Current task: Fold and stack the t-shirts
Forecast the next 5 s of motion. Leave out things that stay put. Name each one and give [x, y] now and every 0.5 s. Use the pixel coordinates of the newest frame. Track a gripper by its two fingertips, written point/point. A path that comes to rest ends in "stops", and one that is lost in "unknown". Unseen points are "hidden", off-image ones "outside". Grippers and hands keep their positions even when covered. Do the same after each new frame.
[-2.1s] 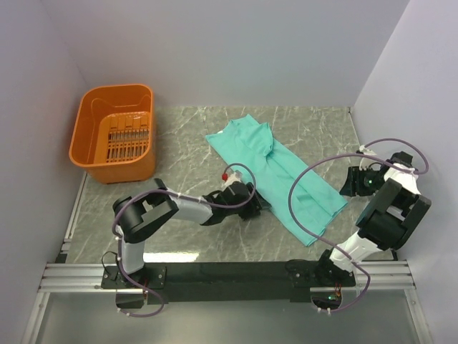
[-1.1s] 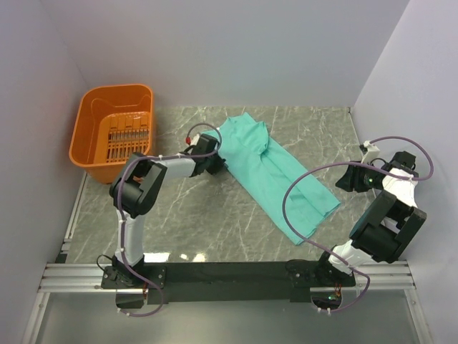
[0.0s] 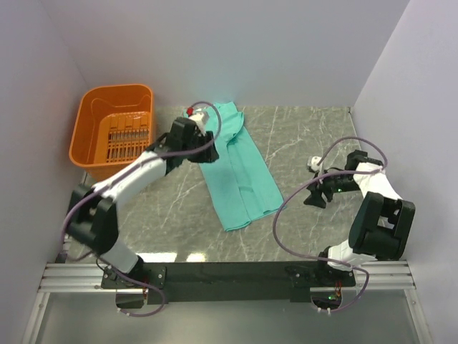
teal t-shirt: [233, 166] [233, 166] [233, 166] [233, 166] [233, 166] [233, 166] [231, 166] [229, 167] [234, 176] [233, 173] [233, 166]
robot's left gripper: [208, 156]/[219, 157] [208, 187]/[215, 203] [230, 211]/[231, 228] [228, 218]/[228, 233] [228, 223]/[228, 223] [226, 225]/[226, 225] [226, 225]/[226, 225] [225, 226]/[225, 226] [229, 235]/[229, 235] [225, 219]/[225, 219] [216, 184]/[216, 184]
robot's right gripper: [304, 202]/[306, 189] [289, 207]/[286, 191] [288, 208]/[283, 193] [288, 209]/[284, 194] [287, 208]/[282, 194] [281, 211]/[275, 199] [279, 214]/[273, 204] [275, 207]/[275, 207] [279, 217]/[279, 217] [273, 207]/[273, 207] [261, 181]/[261, 181]

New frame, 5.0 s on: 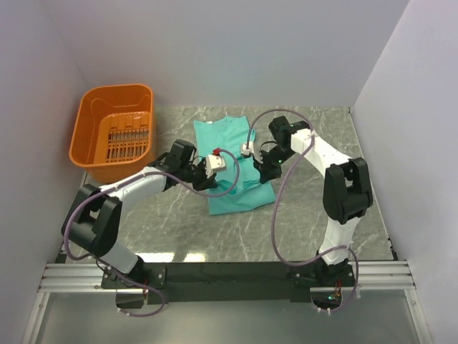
teal t-shirt: [233, 166] [230, 160] [229, 156] [228, 153] [228, 150] [228, 150] [228, 150] [228, 151] [233, 158] [238, 175] [242, 191]
robot's left gripper: [217, 186]/[217, 186] [212, 172]/[212, 172] [205, 156]/[205, 156] [205, 152]/[205, 152] [194, 136]/[205, 144] [193, 136]/[207, 142] [197, 179]/[211, 181] [202, 186]/[209, 187] [212, 197]/[212, 197] [226, 237]/[229, 237] [221, 214]/[231, 220]
robot's right gripper: [261, 182]/[261, 182] [258, 169]/[258, 169] [252, 153]/[252, 153] [249, 145]/[249, 145] [250, 136]/[256, 133] [259, 153]/[266, 149] [258, 171]/[266, 169] [259, 174]/[266, 172] [270, 184]/[270, 184] [288, 207]/[291, 206] [293, 214]/[293, 203]

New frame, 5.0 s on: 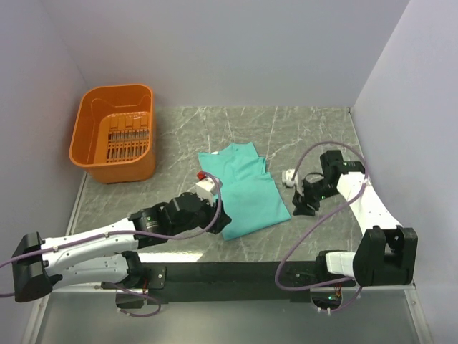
teal t-shirt: [242, 191] [242, 191] [242, 191] [242, 191] [241, 191] [240, 191] [237, 182] [235, 174] [233, 169] [231, 160] [228, 158]
robot's left gripper: [221, 214]/[231, 220] [222, 235]/[225, 248] [229, 231]/[231, 243] [232, 235]/[233, 242] [231, 240]/[231, 240] [227, 232]/[227, 232] [217, 200]/[217, 200] [214, 172]/[214, 172] [203, 158]/[203, 158] [200, 145]/[200, 145] [199, 141]/[199, 141]
robot's right gripper: [293, 214]/[293, 203] [289, 226]/[285, 215] [288, 219]/[284, 209] [287, 219]/[284, 210] [285, 216]/[285, 216] [282, 210]/[282, 210] [272, 182]/[272, 182] [262, 159]/[262, 159] [254, 145]/[254, 145] [252, 134]/[252, 134] [252, 140]/[252, 140]

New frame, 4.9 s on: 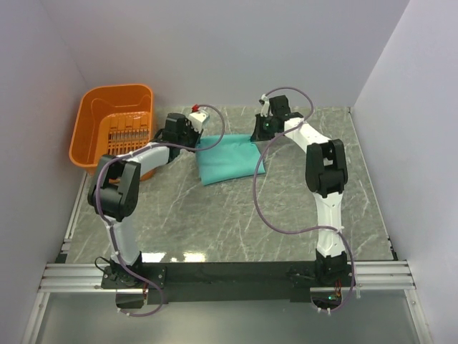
robot's left gripper: [199, 141]/[199, 141] [194, 140]/[203, 145] [195, 119]/[205, 123] [205, 142]/[212, 143] [202, 144]/[209, 145] [204, 129]/[213, 131] [212, 156]/[221, 158] [209, 169]/[218, 170] [201, 141]/[213, 141] [200, 151]/[211, 150] [191, 133]/[204, 133]
robot's right gripper: [252, 140]/[252, 140] [251, 138]/[256, 138] [245, 130]/[246, 130] [242, 156]/[243, 155] [249, 167]/[249, 167] [245, 139]/[245, 139] [242, 136]/[243, 136] [254, 131]/[254, 131] [256, 136]/[258, 136] [255, 147]/[258, 146] [254, 151]/[264, 150]

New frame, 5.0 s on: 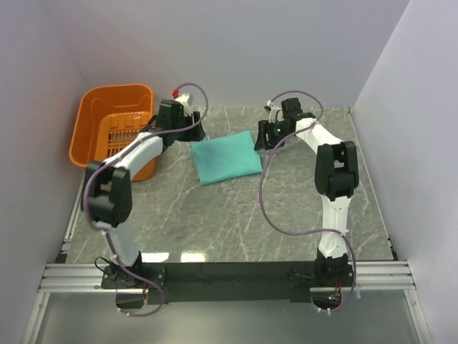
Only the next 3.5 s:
teal t-shirt: [226, 158] [226, 158] [237, 157] [287, 153] [321, 150] stops
robot's left gripper: [192, 135]/[205, 135] [169, 144]/[186, 146] [162, 162]/[180, 164] [168, 172]/[184, 175] [169, 173]/[185, 175] [166, 170]/[187, 173] [151, 172]/[174, 172] unknown
robot's right gripper: [255, 150]/[264, 149] [247, 159]/[255, 159] [263, 160]/[263, 160] [322, 158]/[322, 158] [347, 150]/[355, 150] [342, 151]/[355, 148] [343, 155]/[369, 158] unknown

